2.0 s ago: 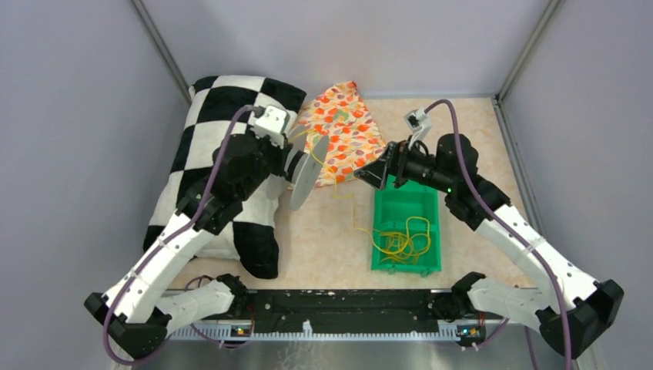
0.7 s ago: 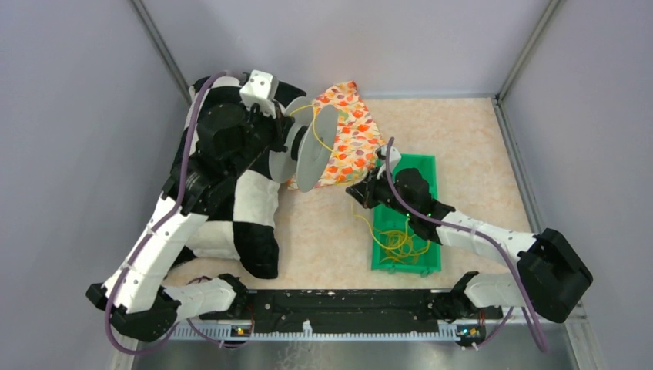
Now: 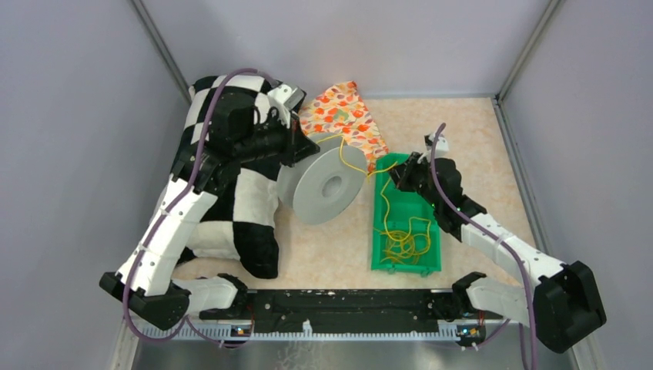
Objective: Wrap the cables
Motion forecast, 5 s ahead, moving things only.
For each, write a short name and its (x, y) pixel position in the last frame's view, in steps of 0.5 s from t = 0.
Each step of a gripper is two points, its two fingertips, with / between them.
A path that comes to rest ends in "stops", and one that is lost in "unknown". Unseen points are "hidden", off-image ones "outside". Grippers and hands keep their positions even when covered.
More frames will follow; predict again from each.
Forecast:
grey cable spool: (321, 179) (320, 165) (319, 138) (321, 157) (322, 177) (326, 192) (331, 195) (330, 167) (325, 150) (320, 133) (315, 118)
long yellow cable: (386, 204) (391, 204) (391, 211) (387, 214) (383, 217) (382, 219) (387, 218) (387, 216) (384, 212) (381, 208) (380, 206)
robot's left gripper: (318, 147)/(318, 147) (312, 130)/(312, 130) (300, 107)/(300, 107) (286, 125)/(286, 125) (315, 147)/(315, 147) (322, 166)/(322, 166) (330, 172)/(330, 172) (322, 137)/(322, 137) (308, 123)/(308, 123) (302, 111)/(302, 111) (286, 85)/(286, 85)
robot's right gripper: (390, 168)/(390, 168) (401, 181)/(401, 181) (381, 197)/(381, 197) (339, 209)/(339, 208) (326, 187)/(326, 187) (355, 156)/(355, 155) (371, 174)/(378, 171) (374, 180)/(403, 168) (380, 188)/(407, 175) (381, 217)/(406, 206) (392, 217)/(419, 214)

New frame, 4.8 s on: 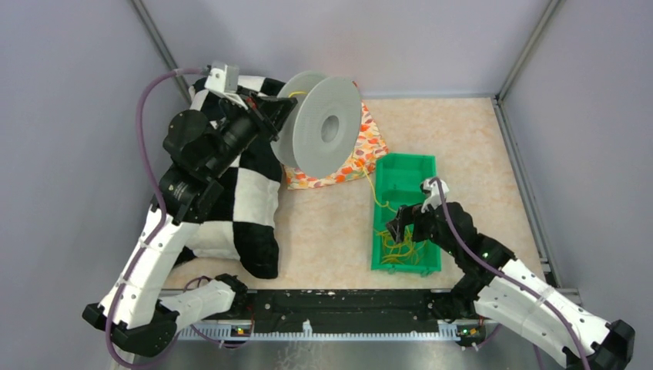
grey cable spool: (317, 124) (312, 112) (297, 111) (275, 117) (291, 121) (310, 122) (327, 118) (330, 118) (325, 119) (320, 121) (307, 125)
long yellow cable: (380, 206) (380, 206) (379, 203) (374, 198) (378, 196) (390, 185) (384, 192) (380, 201) (380, 205) (380, 209) (358, 209)
robot's left gripper: (294, 98)/(294, 98) (286, 85)/(286, 85) (272, 84)/(272, 84) (243, 116)/(243, 116) (267, 107)/(267, 107) (284, 103)/(284, 103) (308, 101)/(308, 101) (318, 97)/(318, 97) (310, 94)/(310, 94) (301, 101)/(301, 101) (293, 98)/(293, 98)
robot's right gripper: (387, 222)/(413, 215) (395, 216)/(410, 215) (401, 217)/(402, 217) (422, 187)/(422, 187) (405, 204)/(406, 204) (451, 173)/(451, 173) (422, 202)/(423, 202) (422, 214)/(422, 214) (426, 237)/(427, 237) (421, 225)/(421, 225) (390, 217)/(390, 216)

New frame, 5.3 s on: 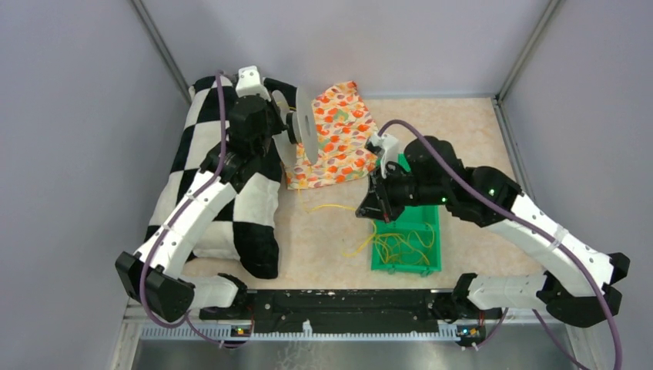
grey cable spool: (296, 128) (307, 146) (321, 178) (322, 161) (324, 143) (325, 130) (329, 149) (337, 173) (345, 192) (335, 198) (334, 199)
long yellow cable: (337, 205) (342, 128) (377, 118) (370, 143) (363, 168) (352, 193) (346, 204) (361, 204) (376, 203) (369, 194) (367, 192)
robot's left gripper: (277, 108)/(277, 108) (293, 125)/(293, 125) (316, 155)/(316, 155) (325, 175)/(325, 175) (323, 119)/(323, 119) (300, 111)/(300, 111) (321, 127)/(321, 127) (341, 153)/(341, 153) (350, 170)/(350, 170) (343, 176)/(343, 176) (340, 176)/(340, 176)
robot's right gripper: (357, 211)/(357, 211) (362, 106)/(362, 105) (423, 71)/(423, 71) (421, 131)/(421, 131) (381, 167)/(381, 167) (362, 196)/(362, 196) (342, 175)/(343, 175) (358, 160)/(359, 159) (380, 179)/(380, 178) (390, 178)/(397, 167) (406, 168)/(423, 156)

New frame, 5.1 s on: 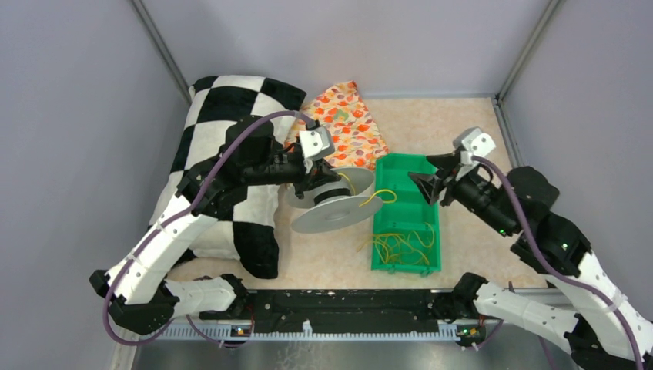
grey cable spool: (334, 199) (334, 200) (333, 198) (331, 194) (333, 184) (337, 171) (341, 160) (338, 165) (334, 166) (328, 160) (325, 149)
long yellow cable: (367, 192) (367, 192) (365, 190) (370, 186) (367, 184) (360, 184) (354, 183) (346, 185) (335, 179) (323, 172) (323, 149)
robot's left gripper: (340, 176)/(340, 176) (340, 177)/(340, 177) (340, 176)/(340, 176) (341, 177)/(341, 177) (327, 137)/(327, 137) (328, 138)/(328, 138) (326, 142)/(326, 142) (320, 151)/(320, 151) (312, 160)/(312, 160) (306, 152)/(306, 152) (302, 143)/(302, 143)
robot's right gripper: (409, 170)/(425, 156) (381, 202)/(394, 173) (373, 195)/(376, 185) (384, 180)/(384, 180) (388, 195)/(388, 195) (378, 200)/(378, 199) (368, 194)/(368, 194) (356, 194)/(356, 193) (340, 191)/(340, 190) (324, 181)/(324, 180) (309, 191)/(314, 179)

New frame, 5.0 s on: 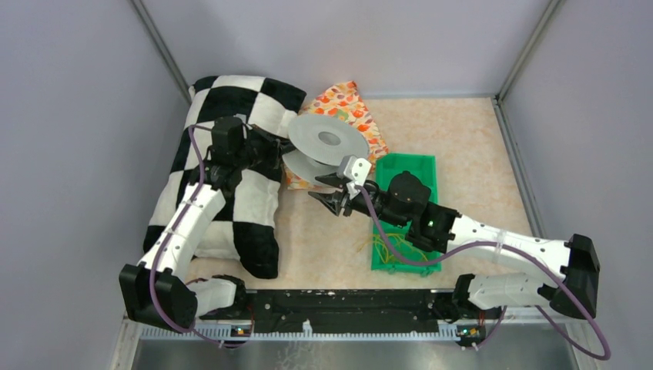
grey cable spool: (325, 149) (324, 147) (322, 148) (310, 169) (291, 198) (288, 202) (290, 200) (297, 183) (306, 165) (309, 155) (303, 147)
long yellow cable: (323, 149) (322, 147) (320, 147) hidden (294, 173) (295, 174) (290, 175) (292, 157) (292, 137) (287, 128) (274, 125)
robot's left gripper: (302, 143)/(302, 143) (301, 139)/(301, 139) (297, 137)/(297, 137) (302, 153)/(302, 153) (288, 173)/(288, 173) (288, 177)/(288, 177) (288, 174)/(288, 174) (290, 149)/(290, 149) (294, 134)/(294, 134) (286, 126)/(286, 126) (279, 123)/(279, 123)
robot's right gripper: (309, 191)/(314, 179) (320, 191)/(328, 174) (361, 188)/(377, 168) (383, 132)/(406, 123) (328, 159)/(344, 149) (309, 161)/(324, 150) (323, 161)/(323, 161) (335, 176)/(335, 176) (333, 176)/(337, 174) (327, 174)/(333, 172) (325, 176)/(331, 174)

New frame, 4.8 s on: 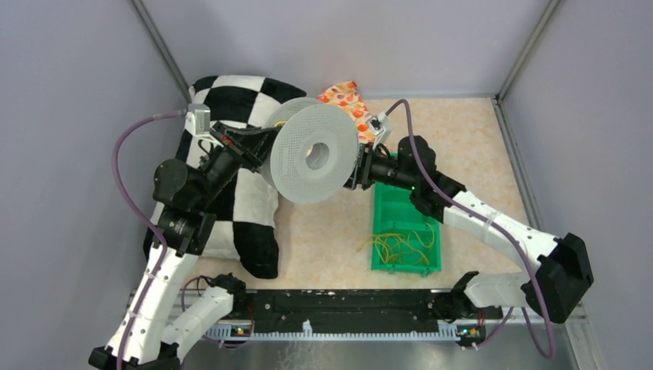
grey cable spool: (309, 150) (292, 140) (282, 137) (296, 143) (316, 160) (324, 184) (329, 190) (343, 202) (349, 210) (351, 216) (351, 219)
long yellow cable: (281, 126) (262, 124) (253, 123) hidden hidden hidden hidden hidden hidden hidden hidden
tangled yellow cables: (400, 247) (400, 247) (400, 247) (400, 247) (400, 247) (400, 247) (410, 242) (426, 234) stops
green plastic bin: (406, 214) (406, 214) (406, 214) (406, 214) (406, 214) (406, 214) (419, 209) (440, 206) (445, 205) stops
robot's left gripper: (282, 125)/(282, 125) (258, 120)/(258, 120) (252, 125)/(252, 125) (268, 125)/(268, 125) (296, 135)/(296, 135) (319, 159)/(319, 159) (322, 160)/(322, 160) (339, 172)/(339, 172) (350, 187)/(350, 187) (352, 195)/(352, 195) (350, 199)/(351, 199)
robot's right gripper: (325, 176)/(331, 174) (327, 176)/(334, 172) (347, 172)/(359, 169) (401, 171)/(423, 173) (430, 184)/(452, 188) (424, 194)/(445, 197) (441, 193)/(462, 200) (472, 190)/(493, 202) (460, 164)/(484, 179) (455, 164)/(479, 179) (455, 165)/(479, 179)

